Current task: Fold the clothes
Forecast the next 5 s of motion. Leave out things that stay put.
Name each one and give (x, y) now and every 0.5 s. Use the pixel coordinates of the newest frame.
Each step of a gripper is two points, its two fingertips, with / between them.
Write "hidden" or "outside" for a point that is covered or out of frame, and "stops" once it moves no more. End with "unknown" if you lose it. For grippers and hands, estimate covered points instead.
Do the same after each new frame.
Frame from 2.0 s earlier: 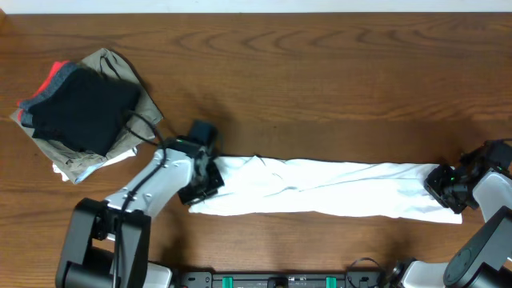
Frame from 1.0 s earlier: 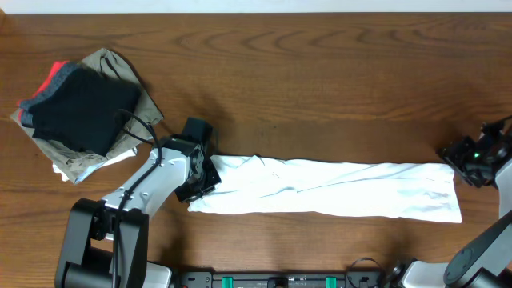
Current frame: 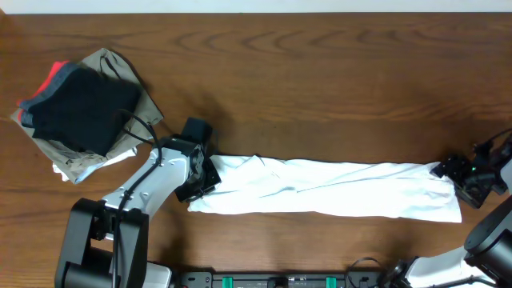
robot's left gripper: (204, 190)/(208, 188) (204, 190)/(208, 188) (204, 190)/(208, 188) (204, 190)/(208, 188) (204, 190)/(208, 188) (204, 190)/(208, 188) (204, 190)/(208, 188) (213, 175)/(218, 173) (217, 175)/(222, 173) stops
robot's right gripper: (434, 172)/(457, 193) (440, 173)/(462, 194) (436, 178)/(459, 199) (437, 173)/(458, 193) (430, 171)/(453, 193) (440, 182)/(463, 205) (443, 183)/(463, 202) (438, 174)/(450, 190) (473, 157)/(489, 174) (440, 174)/(448, 181) (425, 189)/(432, 196)

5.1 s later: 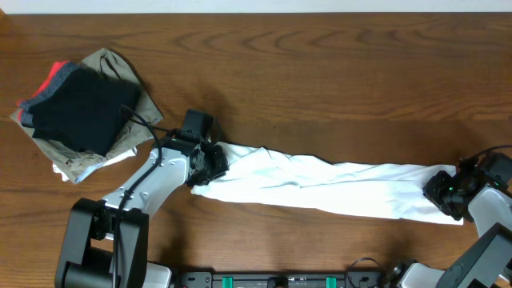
white garment: (328, 185) (329, 169) (323, 166) (324, 163) (325, 162) (326, 161) (326, 161) (326, 161) (326, 161) (326, 160) (334, 160)
robot's left gripper: (217, 172)/(224, 169) (222, 156)/(229, 153) (231, 143)/(237, 141) (219, 155)/(225, 152) (217, 158)/(223, 154) (215, 157)/(221, 153) (205, 141)/(217, 136) (203, 150)/(216, 144) stops
robot's right gripper: (426, 189)/(433, 195) (429, 158)/(437, 166) (417, 147)/(427, 156) (420, 151)/(432, 163) (423, 153)/(436, 166) (424, 146)/(441, 162) (437, 125)/(463, 148) (452, 160)/(484, 178) (440, 159)/(468, 172) (439, 159)/(447, 162) (455, 164)/(456, 164)

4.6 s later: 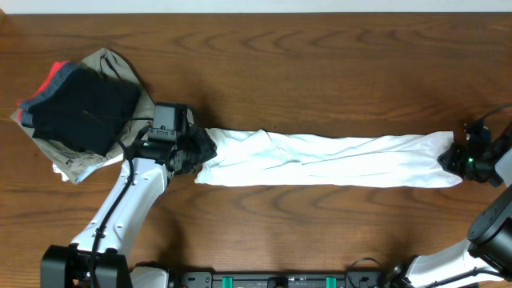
white garment: (326, 160) (336, 160) (341, 160) (329, 160) (316, 159) stops
robot's left gripper: (203, 150)/(216, 144) (203, 150)/(216, 144) (202, 151)/(215, 144) (202, 151)/(215, 145) (202, 151)/(215, 145) (202, 151)/(215, 145) (202, 151)/(215, 145) (202, 151)/(215, 145) (202, 151)/(215, 145) (201, 153)/(221, 144) (224, 164)/(241, 154)
robot's right gripper: (440, 159)/(447, 161) (467, 161)/(467, 162) (436, 139)/(437, 139) (365, 135)/(367, 135) (340, 148)/(343, 148) (325, 153)/(334, 152) (347, 149)/(357, 148) (354, 158)/(363, 157) (319, 164)/(329, 163) (336, 141)/(350, 140) (344, 142)/(359, 142)

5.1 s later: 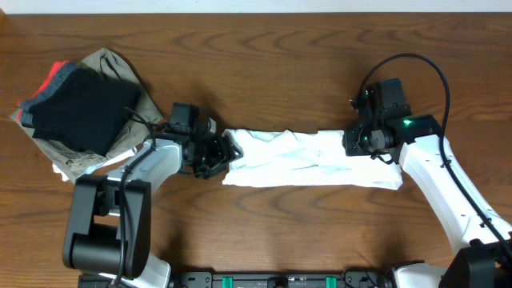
white garment: (314, 159) (313, 159) (277, 152) (248, 144) (259, 143) (269, 143) (276, 145) stops
robot's left gripper: (226, 164)/(242, 154) (245, 167)/(246, 166) (208, 158)/(209, 157) (169, 124)/(170, 124) (222, 110)/(223, 110) (293, 152)/(296, 154) (301, 144)/(303, 145) (301, 129)/(306, 130) (303, 112)/(313, 115) (257, 108)/(267, 108) (257, 128)/(267, 128)
robot's right gripper: (344, 142)/(359, 142) (344, 144)/(359, 144) (359, 142)/(375, 143) (382, 146)/(400, 150) (382, 150)/(400, 155) (382, 153)/(400, 157) (381, 154)/(400, 158) (381, 153)/(400, 158) (365, 154)/(383, 156) (306, 162)/(313, 156) (288, 172)/(297, 166)

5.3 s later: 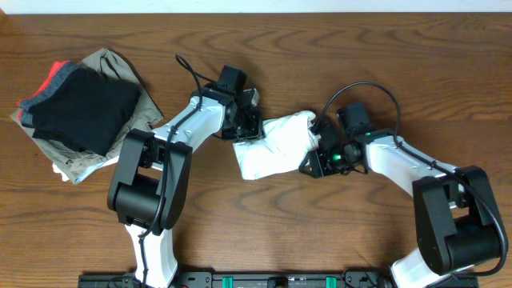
white garment: (276, 147) (271, 163) (264, 162) (263, 161) (264, 160) (265, 160) (269, 161) (270, 161) (270, 162) (269, 163) (266, 164)
robot's left gripper: (258, 136)/(267, 135) (251, 175)/(254, 174) (237, 145)/(239, 144) (234, 136)/(238, 136) (250, 145)/(254, 145) (251, 157)/(255, 157) (253, 171)/(256, 171) (247, 146)/(250, 145) (263, 132)/(268, 132) (259, 148)/(265, 147) (247, 150)/(254, 149)
robot's right gripper: (301, 170)/(312, 168) (313, 152)/(327, 150) (311, 157)/(321, 155) (282, 157)/(288, 152) (266, 178)/(273, 176) (285, 160)/(292, 162) (292, 146)/(299, 147) (304, 154)/(313, 152) (275, 187)/(284, 182) (276, 191)/(285, 187) (275, 190)/(285, 186)

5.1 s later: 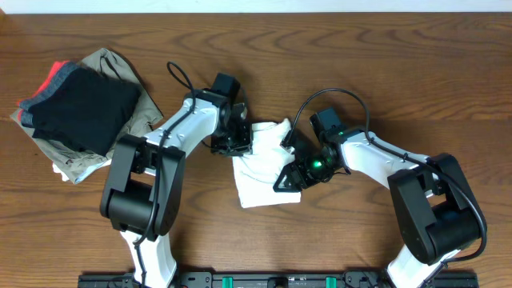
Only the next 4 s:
white garment: (266, 164) (264, 165) (265, 165) (268, 163) (235, 132) (190, 96) (132, 64) (96, 78) (80, 93)
robot's left gripper: (245, 152)/(253, 151) (213, 143)/(237, 137) (224, 162)/(249, 154) (249, 150)/(253, 149) (234, 137)/(235, 137) (174, 73)/(175, 72) (96, 45)/(97, 44) (46, 69)/(48, 68) (32, 95)/(42, 85)
robot's right gripper: (275, 190)/(285, 186) (275, 190)/(285, 186) (275, 190)/(285, 186) (275, 190)/(286, 186) (300, 176)/(312, 175) (341, 159)/(355, 159) (344, 161)/(359, 161) stops

